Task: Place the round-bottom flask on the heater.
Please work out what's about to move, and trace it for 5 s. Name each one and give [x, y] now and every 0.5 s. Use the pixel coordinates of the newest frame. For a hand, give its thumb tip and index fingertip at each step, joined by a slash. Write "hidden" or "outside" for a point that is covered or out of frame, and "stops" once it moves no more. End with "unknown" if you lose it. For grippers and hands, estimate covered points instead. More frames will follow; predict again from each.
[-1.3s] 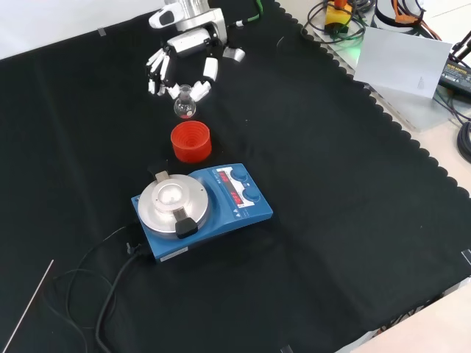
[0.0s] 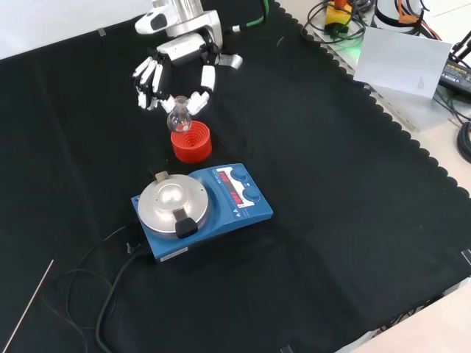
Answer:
glass round-bottom flask: [180, 117] [178, 135] [175, 150] [172, 162] [169, 170] [170, 179] [172, 186] [171, 189] stops
white five-fingered robot hand: [190, 110]/[172, 107] [189, 127]/[170, 127] [186, 142]/[167, 142] [183, 154]/[163, 155] [180, 162]/[160, 164] [181, 170]/[161, 172] [183, 176]/[163, 179] [183, 181]/[163, 182] stops

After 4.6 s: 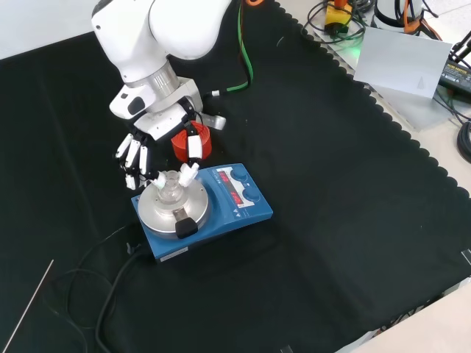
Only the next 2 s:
white five-fingered robot hand: [183, 182]/[163, 184] [180, 182]/[159, 183] [175, 177]/[142, 186] [177, 168]/[141, 176] [179, 162]/[140, 170]

